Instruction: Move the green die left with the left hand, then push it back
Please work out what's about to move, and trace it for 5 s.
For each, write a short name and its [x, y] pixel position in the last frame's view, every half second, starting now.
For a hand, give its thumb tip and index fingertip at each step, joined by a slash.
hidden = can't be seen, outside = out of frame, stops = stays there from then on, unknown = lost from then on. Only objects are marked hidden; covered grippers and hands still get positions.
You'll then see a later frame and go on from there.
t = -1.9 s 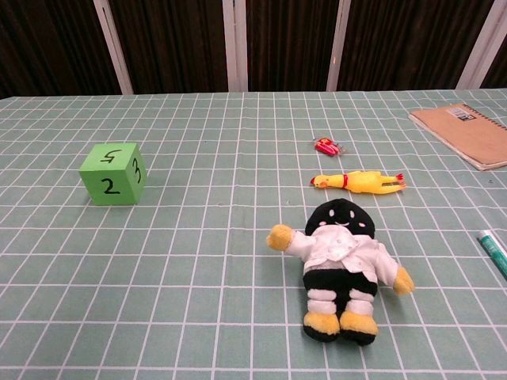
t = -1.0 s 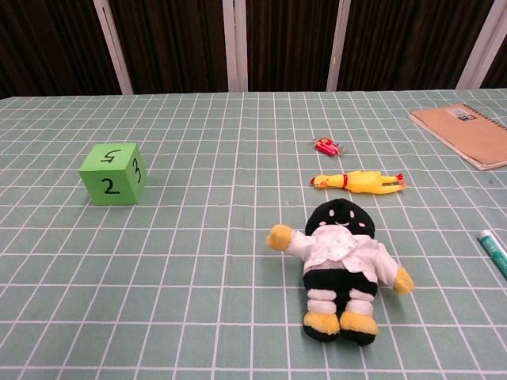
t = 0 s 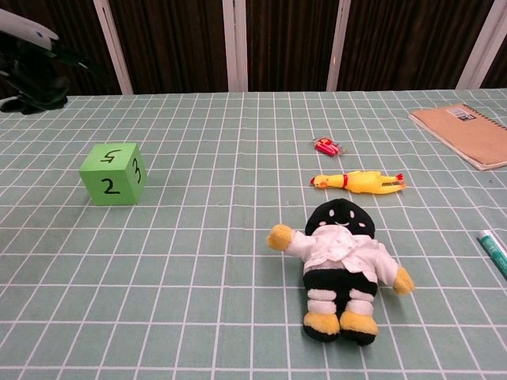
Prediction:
green numbered die: [113, 173] [113, 173] [113, 173] [113, 173] [110, 174] [103, 173] [92, 171] [80, 170] [71, 166] stops
black and silver robot hand: [65, 82]/[111, 82] [110, 122]/[145, 124] [120, 142]/[151, 142] [117, 151]/[147, 151] [110, 154]/[139, 154] [97, 146]/[127, 147] [76, 143]/[106, 145] [54, 141]/[87, 142] [36, 140]/[69, 138] [19, 137]/[51, 136] [3, 137]/[34, 134]

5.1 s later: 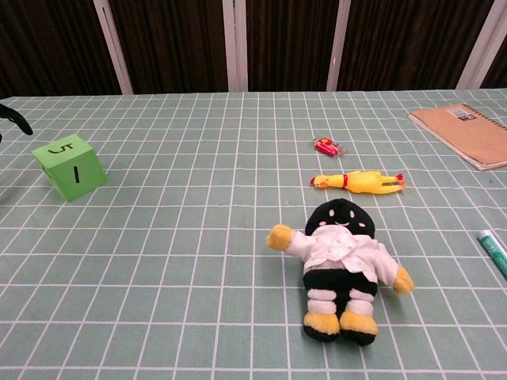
green numbered die: [71, 166] [71, 166] [71, 166] [71, 166] [71, 166] [71, 168] [78, 169] [93, 172] [105, 174] [118, 173] [124, 172]
black and silver robot hand: [0, 137]/[31, 134] [0, 136]/[30, 129] [0, 152]/[16, 143] [0, 169]/[36, 155] [0, 174]/[39, 155] [0, 181]/[36, 160] [4, 187]/[44, 164] [18, 199]/[61, 176] [32, 203]/[80, 180] [55, 201]/[104, 180] [68, 199]/[116, 178]

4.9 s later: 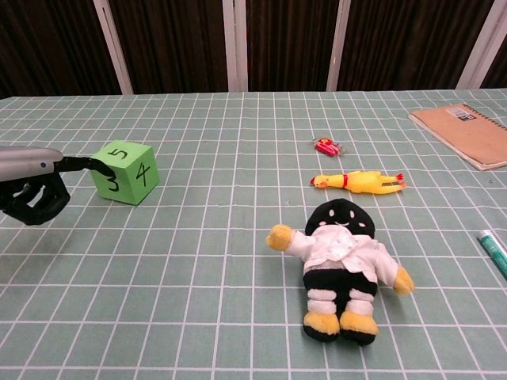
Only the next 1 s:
black and silver robot hand: [67, 197]/[115, 177] [74, 204]/[122, 184] outside

